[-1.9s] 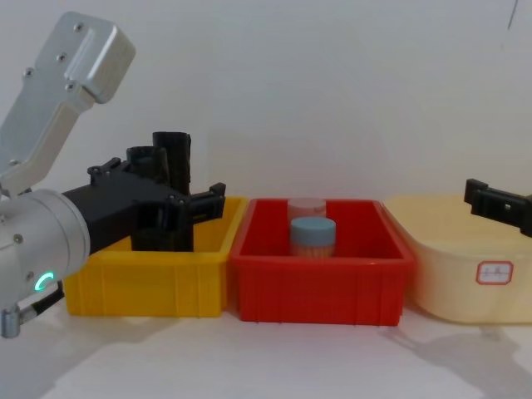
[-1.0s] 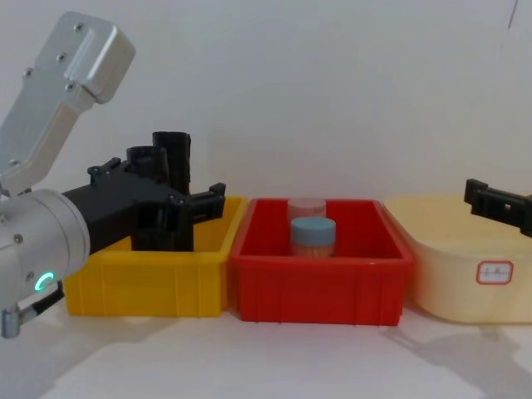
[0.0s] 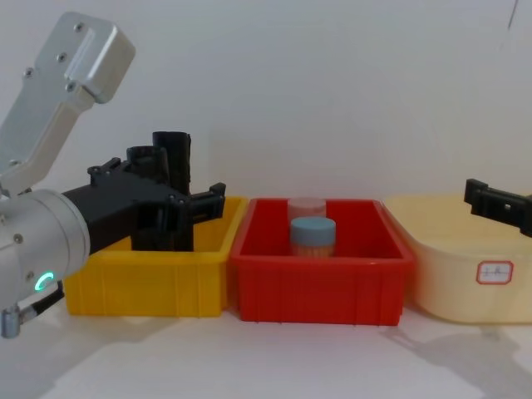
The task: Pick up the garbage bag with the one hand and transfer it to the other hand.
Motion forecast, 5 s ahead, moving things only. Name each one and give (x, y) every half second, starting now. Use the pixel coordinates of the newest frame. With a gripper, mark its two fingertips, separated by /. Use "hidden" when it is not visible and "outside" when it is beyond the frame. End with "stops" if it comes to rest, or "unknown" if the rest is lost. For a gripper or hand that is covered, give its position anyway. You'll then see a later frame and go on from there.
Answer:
black garbage bag roll: (153, 217) (153, 217) (153, 217) (153, 217) (153, 217) (153, 216) (154, 216) (153, 216) (156, 209) (176, 179) (232, 123)
robot's left gripper: (151, 161)/(220, 189) (151, 161)/(220, 189) (132, 169)/(202, 194) (107, 185)/(177, 205) (105, 188)/(173, 206) (121, 177)/(184, 196) (132, 167)/(193, 184) (133, 163)/(188, 176) (148, 166)/(179, 173) (169, 123)/(194, 128) (222, 54)/(247, 56)

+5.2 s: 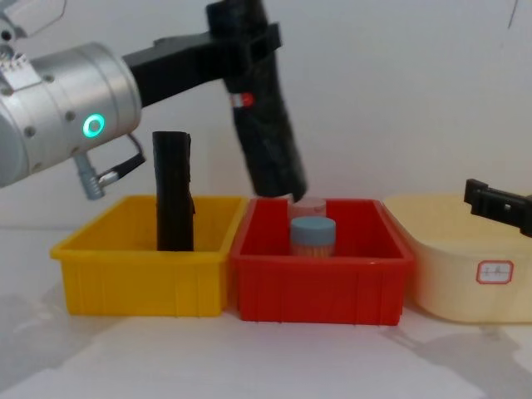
black garbage bag roll: (260, 99) (370, 70) (468, 65) (514, 59) (527, 50) (530, 41) stops
robot's left gripper: (252, 27)/(278, 27) outside outside outside outside outside stops
robot's right gripper: (467, 190)/outside (467, 190)/outside (467, 190)/outside (467, 190)/outside (467, 190)/outside (489, 182)/outside (524, 179)/outside (503, 174)/outside (485, 146)/outside (494, 138)/outside (498, 128)/outside

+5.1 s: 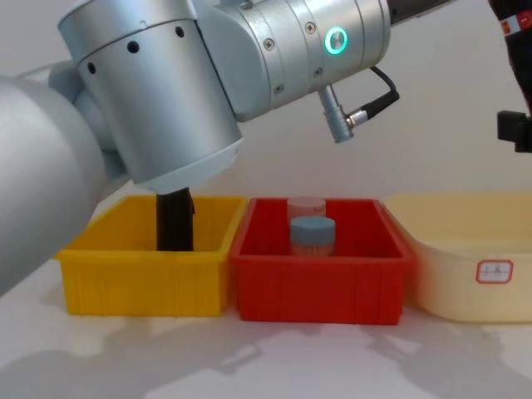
black garbage bag roll: (530, 37) (530, 39) (530, 41) (530, 43) (530, 46) hidden hidden hidden (527, 259) stops
robot's left gripper: outside outside outside outside outside outside outside outside outside outside (349, 22)/outside
robot's right gripper: (498, 126)/outside (491, 124)/outside (504, 119)/outside (504, 127)/outside (500, 125)/outside (518, 102)/outside outside outside outside outside (485, 103)/outside

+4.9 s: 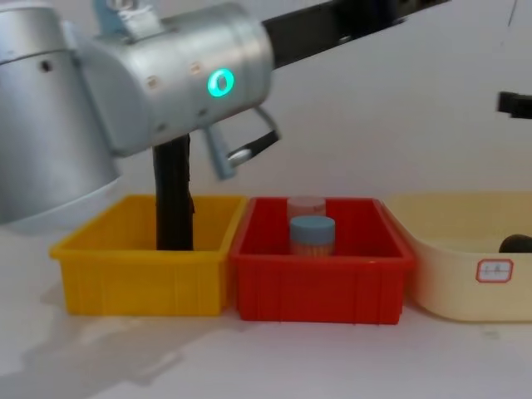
robot's left gripper: (368, 10)/outside (278, 76)/(353, 58) (249, 101)/(323, 86) (240, 109)/(313, 96) (238, 111)/(310, 98) stops
robot's right gripper: (498, 101)/outside (407, 122)/(451, 109) (334, 153)/(373, 139) (298, 177)/(336, 162) (279, 193)/(318, 178) (275, 196)/(313, 181) (283, 206)/(320, 192) (294, 212)/(331, 197) (292, 222)/(329, 207) (290, 229)/(327, 213) (291, 234)/(322, 219)

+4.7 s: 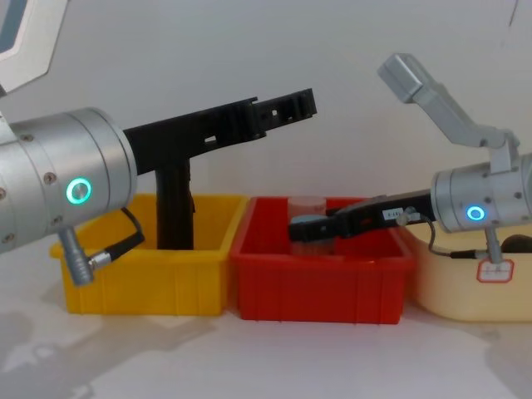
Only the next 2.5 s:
toothpick jar with blue lid: (313, 254) (314, 253) (332, 212) (407, 145) (486, 166) (492, 244)
robot's right gripper: (289, 233)/(325, 216) (295, 230)/(320, 218) (314, 186)/(339, 176) (394, 118)/(422, 110) (469, 140)/(499, 131) (478, 168)/(524, 150)

